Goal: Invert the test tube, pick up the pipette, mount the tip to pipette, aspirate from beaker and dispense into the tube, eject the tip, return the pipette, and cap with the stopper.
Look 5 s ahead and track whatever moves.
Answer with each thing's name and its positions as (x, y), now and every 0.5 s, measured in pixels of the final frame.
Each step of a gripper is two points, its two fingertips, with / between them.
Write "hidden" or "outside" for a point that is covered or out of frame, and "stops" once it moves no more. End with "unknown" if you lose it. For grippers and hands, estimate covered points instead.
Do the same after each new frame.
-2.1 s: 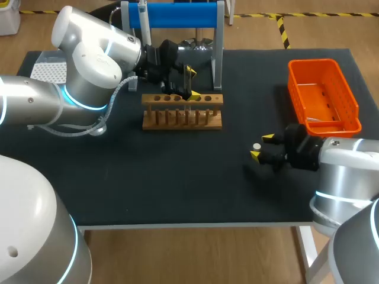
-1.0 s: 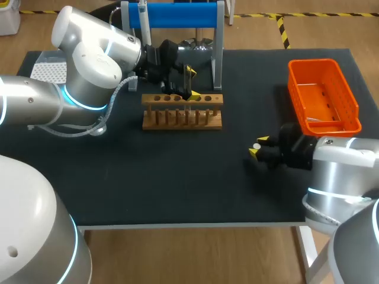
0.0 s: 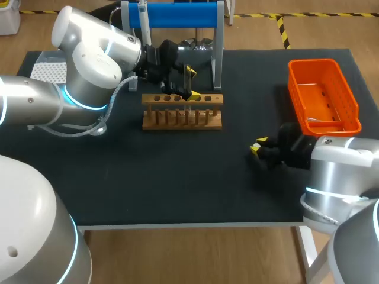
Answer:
small white stopper: (256, 147) (255, 132) (254, 117) (249, 101) (241, 84) (236, 73) (224, 65) (210, 59) (197, 57) (192, 58) (190, 60)
robot's right gripper: (250, 149)/(255, 143) (251, 147)/(254, 144) (248, 125)/(251, 121) (244, 91)/(246, 86) (230, 74)/(231, 70) (231, 73)/(231, 69) (221, 66)/(221, 61) (205, 60)/(205, 56) (192, 57)/(192, 53) (185, 60)/(185, 56) (184, 63)/(184, 59)

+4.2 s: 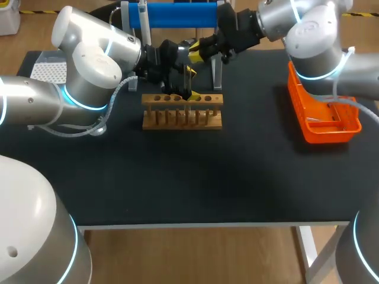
small white stopper: (192, 57) (191, 59) (190, 61) (188, 62) stops
robot's right gripper: (188, 58)/(188, 54) (184, 62)/(184, 58) (184, 64)/(184, 60) (183, 63)/(183, 59) (182, 65)/(182, 61) (182, 64)/(182, 60) (182, 65)/(182, 61) (182, 67)/(182, 63) (183, 69)/(183, 64) (185, 70)/(184, 50) (186, 64)/(185, 54)

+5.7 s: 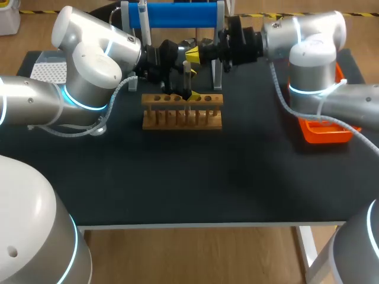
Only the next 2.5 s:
robot's right gripper: (184, 57)/(184, 57) (183, 58)/(183, 58) (181, 60)/(181, 60) (181, 62)/(181, 62) (182, 56)/(182, 56) (189, 57)/(190, 48)

